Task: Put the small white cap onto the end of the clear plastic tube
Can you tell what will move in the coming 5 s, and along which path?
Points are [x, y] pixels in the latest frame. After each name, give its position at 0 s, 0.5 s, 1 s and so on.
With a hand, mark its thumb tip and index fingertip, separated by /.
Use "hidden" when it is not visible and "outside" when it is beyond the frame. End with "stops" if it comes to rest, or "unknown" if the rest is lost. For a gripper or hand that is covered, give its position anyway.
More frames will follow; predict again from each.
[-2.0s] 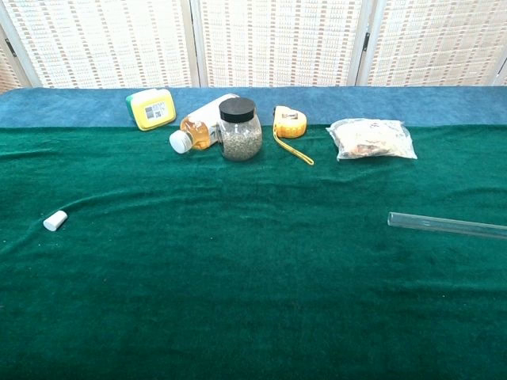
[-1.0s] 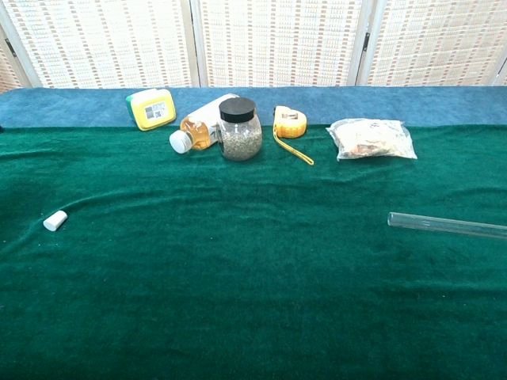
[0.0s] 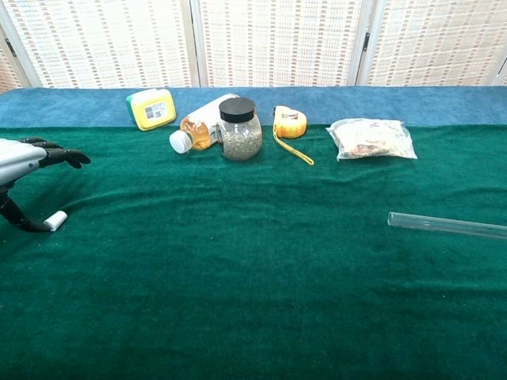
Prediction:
small white cap: [55, 221] [59, 212] [65, 207] [68, 204] stops
left robot hand: [49, 229]/[89, 161] [50, 215]/[88, 150] [56, 206]/[92, 142] [61, 199]/[95, 138] [62, 199]/[97, 135] [40, 185]/[73, 131] [49, 198]/[66, 174] [52, 207]/[65, 187] [60, 209]/[70, 193] [64, 208]/[74, 194] [63, 205]/[70, 194]

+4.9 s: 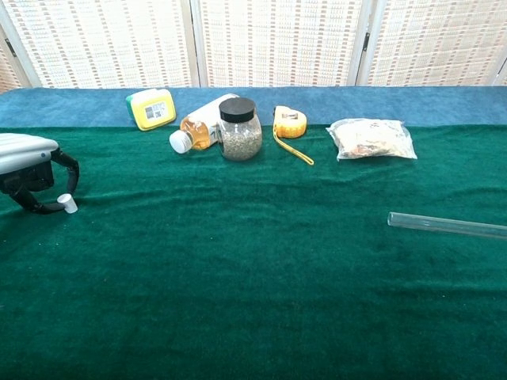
small white cap: [68, 203] [69, 203] [71, 191] [73, 171] [73, 165] [73, 180] [76, 187] [77, 189] [76, 191] [75, 192] [76, 176]
clear plastic tube: [457, 226] [457, 226] [457, 226] [457, 226] [457, 226] [457, 226] [457, 226] [457, 226] [457, 226] [456, 226] [440, 216]
left robot hand: [63, 206]/[70, 194] [64, 204]/[72, 193] [65, 192]/[72, 181] [67, 173]/[73, 160] [66, 167]/[73, 153] [66, 182]/[74, 168] [69, 188]/[78, 174] [70, 190]/[78, 177] [69, 192]/[77, 179] [68, 193]/[76, 180] [69, 178]/[76, 165]
right robot hand: outside outside outside outside [493, 197]/[463, 170] [485, 228]/[461, 200] [482, 238]/[467, 214] [477, 239]/[464, 219] [471, 238]/[462, 222] [467, 237]/[459, 222] [452, 225]/[444, 210]

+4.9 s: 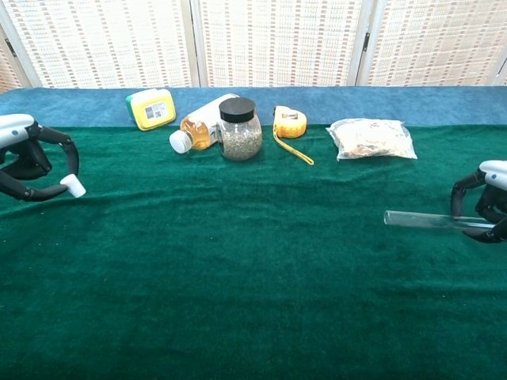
small white cap: [73, 185] [88, 138] [110, 105] [141, 95] [175, 93] [181, 94] [183, 94] [188, 95] [191, 99] [189, 102] [217, 150]
clear plastic tube: [452, 222] [391, 190] [328, 168] [279, 162] [256, 155] [253, 153] [252, 153] [250, 153] [243, 154] [242, 152] [277, 171]
left robot hand: [67, 188]/[74, 174] [80, 141]/[86, 127] [100, 108]/[106, 93] [132, 98]/[137, 81] [166, 98]/[170, 80] [172, 98]/[176, 81] [175, 98]/[179, 80] [179, 99]/[183, 81] [184, 103]/[188, 85] [182, 107]/[186, 90] [139, 120]/[156, 61]
right robot hand: [464, 231]/[456, 217] [401, 201]/[395, 184] [338, 181]/[333, 164] [287, 176]/[284, 162] [264, 170]/[263, 157] [260, 168]/[259, 154] [259, 169]/[258, 155] [256, 168]/[256, 155] [250, 169]/[250, 154] [250, 168]/[250, 154] [287, 181]/[285, 168]

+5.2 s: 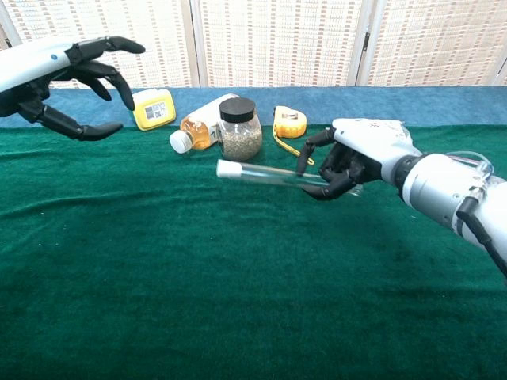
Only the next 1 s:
small white cap: [229, 169] [239, 217] [236, 204]
clear plastic tube: [292, 178] [295, 207] [292, 195]
left robot hand: [121, 126]/[143, 50] [97, 138]/[119, 63] [49, 129]/[69, 63]
right robot hand: [302, 187]/[299, 174] [317, 203]/[303, 199] [356, 154]/[332, 132]

